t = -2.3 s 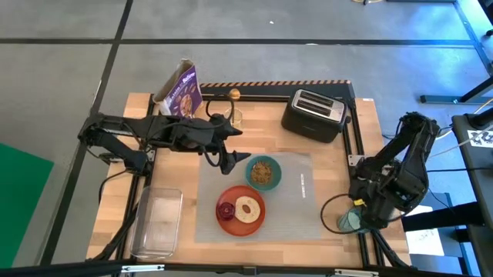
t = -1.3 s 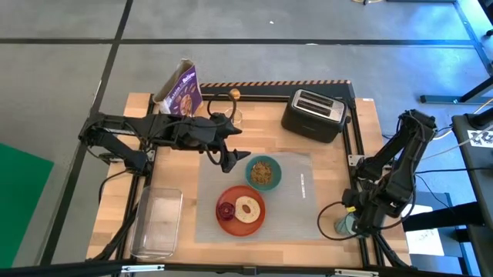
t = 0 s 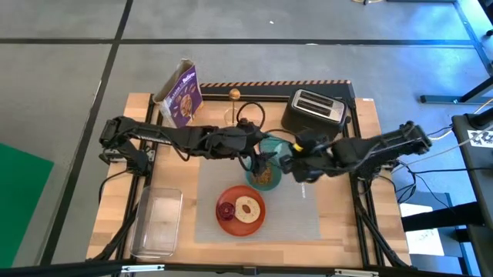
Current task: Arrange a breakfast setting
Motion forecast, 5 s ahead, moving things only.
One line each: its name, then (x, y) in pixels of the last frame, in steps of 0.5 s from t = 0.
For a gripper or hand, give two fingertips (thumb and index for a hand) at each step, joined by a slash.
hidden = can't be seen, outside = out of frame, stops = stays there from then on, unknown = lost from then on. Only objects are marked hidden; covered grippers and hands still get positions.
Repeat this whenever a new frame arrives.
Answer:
teal glass of milk: (273, 152) (268, 158) (267, 162) (258, 162) (248, 161) (236, 158) (234, 162) stops
robot's left gripper: (270, 137)/(277, 153) (264, 142)/(270, 157) (263, 145)/(268, 157) (257, 146)/(261, 156) (236, 142)/(241, 151) (207, 137)/(213, 146) (207, 135)/(213, 145) (208, 135)/(214, 144) (207, 128)/(214, 137) (237, 124)/(243, 131) (240, 103)/(245, 109)
robot's right gripper: (290, 145)/(290, 145) (282, 149)/(282, 149) (276, 155)/(276, 155) (264, 154)/(264, 154) (243, 146)/(244, 146) (237, 146)/(237, 146) (237, 152)/(237, 152) (235, 153)/(239, 148) (245, 145)/(248, 136) (281, 133)/(281, 125) (292, 132)/(293, 127)

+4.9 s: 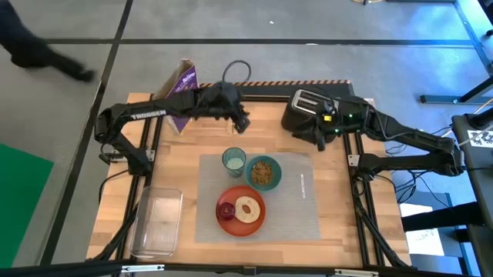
gold spoon: hidden hidden (234, 105) (234, 105) (234, 106) (236, 105) (239, 99) (241, 93) (251, 109) (263, 130) (265, 138)
clear yellowish glass: (233, 122) (233, 122) (233, 122) (233, 122) (233, 122) (232, 121) (229, 118) (226, 115) stops
human hand: outside outside (179, 48)/(175, 53) (289, 67)/(286, 73) (415, 81)/(411, 87) (477, 91)/(471, 97) outside outside outside outside outside
robot's left gripper: (245, 109)/(250, 115) (225, 88)/(231, 92) (232, 87)/(237, 91) (233, 86)/(238, 90) (237, 94)/(241, 97) (239, 95)/(241, 96) (241, 95)/(241, 95) (245, 84)/(246, 85) (253, 105)/(252, 105) (250, 130)/(249, 131) (246, 139)/(245, 139)
robot's right gripper: (292, 135)/(293, 129) (288, 119)/(292, 115) (282, 115)/(286, 113) (282, 113)/(286, 111) (281, 115)/(284, 113) (282, 115)/(285, 113) (281, 115)/(285, 113) (281, 116)/(284, 114) (278, 118)/(276, 113) (280, 131)/(272, 125) (268, 142)/(260, 137)

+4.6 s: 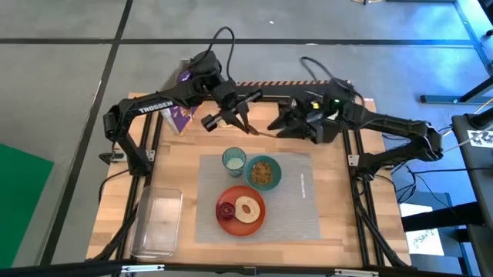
gold spoon: (265, 135) (265, 139) (264, 143) (265, 146) (267, 142) (274, 134) (289, 125) (301, 138) (307, 156) (304, 175) (294, 183)
robot's left gripper: (249, 132)/(248, 132) (247, 138)/(246, 138) (249, 138)/(248, 138) (250, 141)/(249, 141) (256, 138)/(255, 139) (274, 117)/(267, 123) (277, 96)/(273, 101) (278, 117)/(279, 122) (275, 123)/(278, 129) (258, 116)/(260, 123) (247, 113)/(248, 121)
robot's right gripper: (277, 134)/(269, 127) (267, 144)/(259, 140) (263, 149)/(263, 149) (263, 156)/(263, 156) (264, 156)/(263, 156) (269, 146)/(269, 146) (288, 135)/(288, 135) (301, 146)/(301, 146) (303, 166)/(303, 166) (299, 182)/(299, 182) (291, 189)/(292, 189)

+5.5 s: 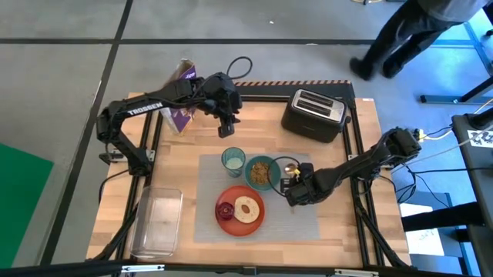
robot's left gripper: (239, 115)/(240, 122) (243, 101)/(244, 110) (256, 97)/(256, 101) (249, 120)/(249, 120) (214, 141)/(214, 141) (197, 149)/(197, 149) (195, 150)/(195, 150) (189, 156)/(189, 156) (192, 161)/(192, 161) stops
robot's right gripper: (292, 186)/(298, 186) (285, 169)/(289, 166) (285, 150)/(285, 149) (313, 135)/(313, 135) (318, 137)/(318, 137) (315, 147)/(315, 147) (321, 149)/(321, 149) (311, 158)/(311, 158) stops

